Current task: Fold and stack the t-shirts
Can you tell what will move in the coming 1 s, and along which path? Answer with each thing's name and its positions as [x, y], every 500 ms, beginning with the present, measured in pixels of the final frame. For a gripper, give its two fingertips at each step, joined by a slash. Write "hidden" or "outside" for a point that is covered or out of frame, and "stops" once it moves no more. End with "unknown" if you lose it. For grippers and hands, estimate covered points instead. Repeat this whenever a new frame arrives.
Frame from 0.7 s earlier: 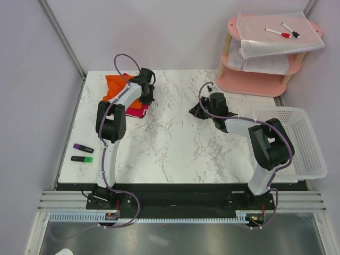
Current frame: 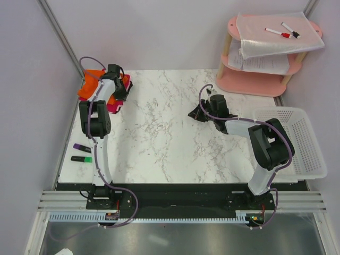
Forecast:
folded orange t-shirt: [98, 87] [90, 84] [92, 84]
folded magenta t-shirt: [105, 93] [97, 91] [96, 90]
robot's left gripper: [125, 100]/[125, 100] [119, 100]/[120, 99] [136, 98]/[152, 96]
robot's right gripper: [189, 115]/[189, 115] [190, 117]/[190, 117] [196, 110]/[211, 110]

